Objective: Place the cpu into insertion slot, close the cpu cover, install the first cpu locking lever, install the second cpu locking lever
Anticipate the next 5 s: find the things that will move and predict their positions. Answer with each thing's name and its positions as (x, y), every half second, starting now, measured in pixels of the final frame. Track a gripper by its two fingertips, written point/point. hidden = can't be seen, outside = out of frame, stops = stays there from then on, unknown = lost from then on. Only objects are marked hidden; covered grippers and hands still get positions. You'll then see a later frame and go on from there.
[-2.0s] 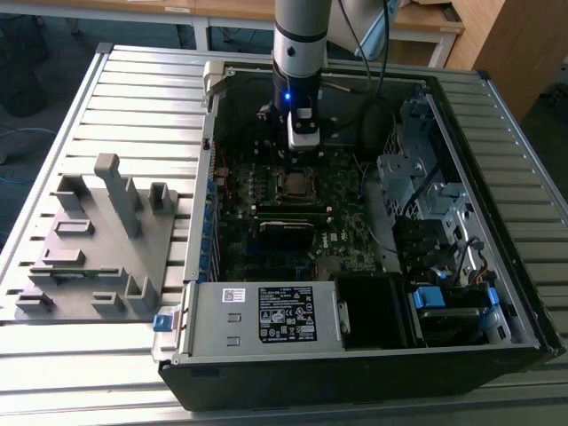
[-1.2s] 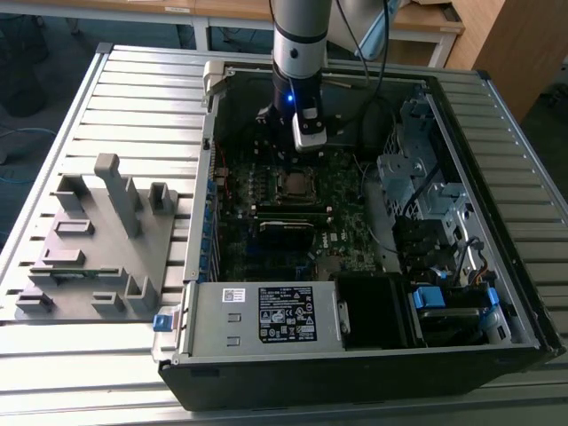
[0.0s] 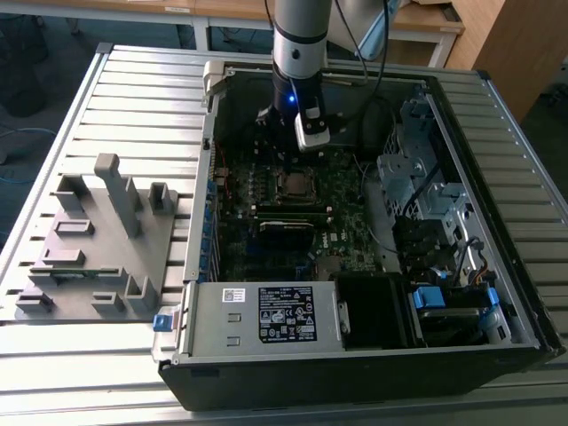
black robot gripper: (286, 173)/(289, 172) (286, 174)/(289, 173) (286, 175)/(290, 174) (287, 176)/(290, 175) (286, 178)/(289, 177) (285, 179)/(289, 178) (284, 180)/(288, 179) (283, 181)/(287, 180) stops

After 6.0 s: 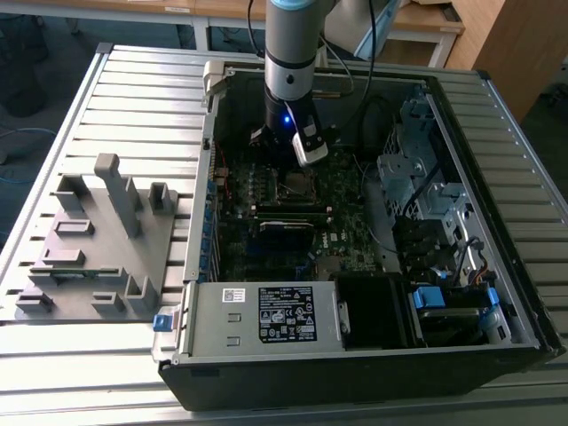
black robot gripper: (280, 185)/(283, 185) (280, 185)/(283, 184) (280, 183)/(283, 182) (281, 180)/(284, 179) (281, 178)/(285, 177) (286, 178)/(290, 177) (291, 178)/(295, 177) (293, 178)/(297, 177) stops

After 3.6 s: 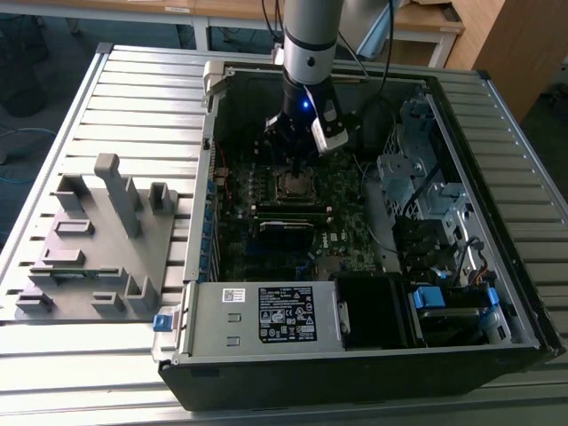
black robot gripper: (294, 178)/(297, 177) (294, 176)/(298, 176) (294, 175)/(298, 175) (295, 175)/(298, 174) (295, 175)/(298, 174) (295, 172)/(298, 171) (295, 171)/(298, 170) (295, 170)/(298, 170) (295, 169)/(299, 168) stops

